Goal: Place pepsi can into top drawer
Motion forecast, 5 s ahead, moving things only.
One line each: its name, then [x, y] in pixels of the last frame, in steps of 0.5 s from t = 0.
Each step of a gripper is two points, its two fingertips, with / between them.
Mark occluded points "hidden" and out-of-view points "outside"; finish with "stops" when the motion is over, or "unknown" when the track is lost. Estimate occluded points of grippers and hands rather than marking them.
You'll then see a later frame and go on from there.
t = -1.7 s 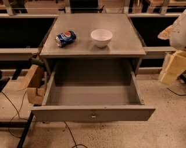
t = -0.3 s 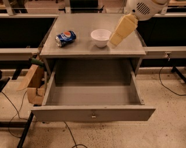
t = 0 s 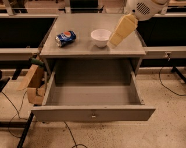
robot gripper with yellow fingers: [111, 47]/[109, 43] [93, 48]/[92, 44] [73, 46]/[73, 42] [59, 43]/[59, 40] [59, 42]/[59, 39] [58, 40]/[58, 37] [57, 39]/[58, 36] [56, 40]/[56, 36] [55, 41]/[54, 37] [55, 43]/[54, 38] [54, 44]/[54, 38]

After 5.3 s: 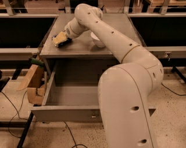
blue pepsi can: [62, 40] [65, 34] [66, 33] [67, 35] [69, 40] [69, 44] [69, 58] [67, 69] [66, 74] [70, 75] [73, 76]
robot gripper with yellow fingers: [54, 44]/[53, 39] [57, 40]/[57, 34] [59, 41]/[58, 34] [61, 45]/[59, 36] [63, 49]/[61, 40] [63, 54]/[61, 44] [64, 66]/[61, 57] [62, 75]/[60, 67] [59, 79]/[58, 73] [61, 79]/[61, 73] [64, 79]/[64, 74]

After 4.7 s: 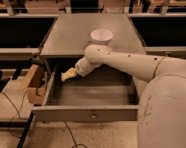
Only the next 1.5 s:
blue pepsi can: [71, 76] [74, 76] [77, 76] [78, 76]
robot gripper with yellow fingers: [62, 79]/[62, 74] [65, 79]/[65, 74] [68, 79]/[68, 74] [69, 79]/[69, 75]

